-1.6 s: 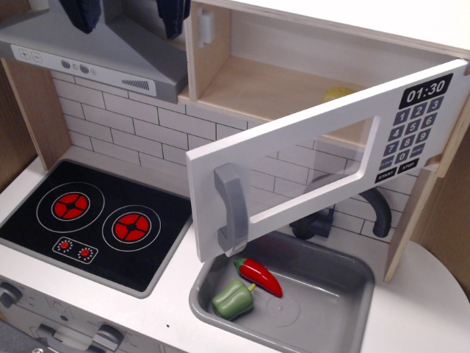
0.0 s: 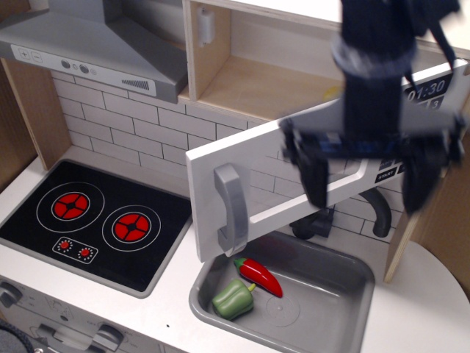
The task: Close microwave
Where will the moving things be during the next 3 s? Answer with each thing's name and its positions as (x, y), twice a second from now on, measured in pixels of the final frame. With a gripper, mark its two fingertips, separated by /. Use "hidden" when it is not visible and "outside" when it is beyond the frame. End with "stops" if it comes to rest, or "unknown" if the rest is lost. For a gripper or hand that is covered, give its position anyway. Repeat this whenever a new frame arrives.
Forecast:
white microwave door: (323, 158) (323, 158) (319, 151) (312, 132) (312, 104) (318, 90) (323, 82)
black robot gripper: (319, 207)/(412, 212) (304, 239)/(386, 249) (277, 239)/(350, 252) (239, 194)/(303, 207) (225, 153)/(283, 166) (230, 128)/(285, 141) (238, 118)/(291, 130)

